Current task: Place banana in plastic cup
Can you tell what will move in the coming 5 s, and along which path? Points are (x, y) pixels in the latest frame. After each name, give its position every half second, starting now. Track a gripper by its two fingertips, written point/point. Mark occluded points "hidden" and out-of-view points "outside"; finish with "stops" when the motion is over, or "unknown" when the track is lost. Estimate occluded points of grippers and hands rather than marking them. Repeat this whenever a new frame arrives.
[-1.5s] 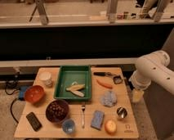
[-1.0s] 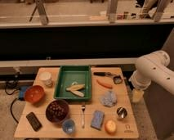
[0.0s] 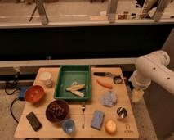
robot's right gripper: (135, 101)/(130, 82) (129, 99)/(123, 80) (123, 97)/(116, 78) (117, 94)/(109, 76) (113, 92)/(104, 74) (106, 89)/(97, 73) (101, 87)/(92, 71) (95, 86)/(85, 70) (91, 84)/(81, 69) (88, 83)/(78, 69) (85, 84)/(75, 71)

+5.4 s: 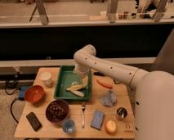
peeled banana: (76, 90) (76, 90) (76, 90) (76, 90) (76, 90) (76, 90) (76, 90) (77, 90) (78, 90) (80, 90) (81, 90)
robot's right gripper: (84, 86)/(74, 73) (84, 89)/(73, 77) (84, 91)/(74, 79) (85, 92)/(74, 81) (85, 93)/(74, 82) (84, 94)/(74, 83) (84, 94)/(74, 84) (79, 91)/(76, 88) (81, 88)/(79, 86) (84, 88)/(82, 86) (87, 88)/(85, 86)

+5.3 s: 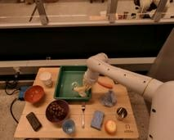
peeled banana: (81, 91) (80, 94) (80, 98) (78, 102) (74, 111) (72, 115) (72, 119) (72, 121) (73, 122) (73, 122) (73, 123)
robot's right gripper: (87, 89)/(84, 87) (87, 93)/(85, 90) (86, 96)/(83, 94) (83, 100)/(80, 98) (78, 106)/(75, 104) (75, 110)/(72, 109) (76, 112)/(73, 110) (76, 114)/(73, 112) (77, 115)/(73, 113) stops

